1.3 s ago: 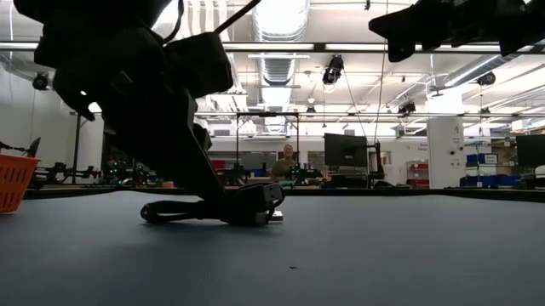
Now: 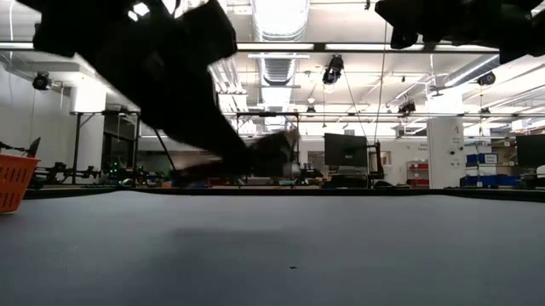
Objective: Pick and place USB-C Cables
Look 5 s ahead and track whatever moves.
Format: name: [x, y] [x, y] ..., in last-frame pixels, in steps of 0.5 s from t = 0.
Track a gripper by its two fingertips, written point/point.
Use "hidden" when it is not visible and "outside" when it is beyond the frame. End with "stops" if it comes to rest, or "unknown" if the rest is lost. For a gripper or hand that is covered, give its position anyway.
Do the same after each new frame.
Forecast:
robot's left gripper: [247, 155]/[247, 155] outside [30, 71]/[30, 71] outside outside outside outside outside outside outside outside

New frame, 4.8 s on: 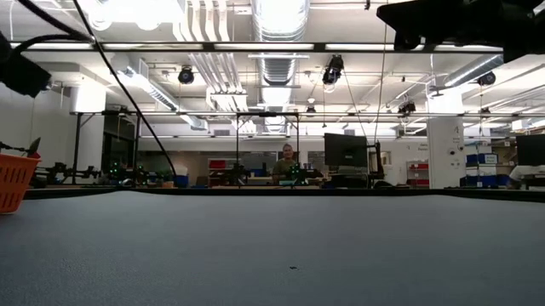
robot's left gripper: outside [93, 77]/[93, 77] [185, 58]/[185, 57] [142, 71]/[142, 71] [125, 60]/[125, 60] [135, 82]/[135, 82] stops
robot's right gripper: [379, 10]/[379, 11] [378, 4]/[378, 4] [368, 20]/[368, 20] [377, 35]/[377, 35] [395, 34]/[395, 34] [420, 39]/[420, 39] [428, 51]/[428, 51] [423, 106]/[423, 106] [422, 114]/[422, 114] stops

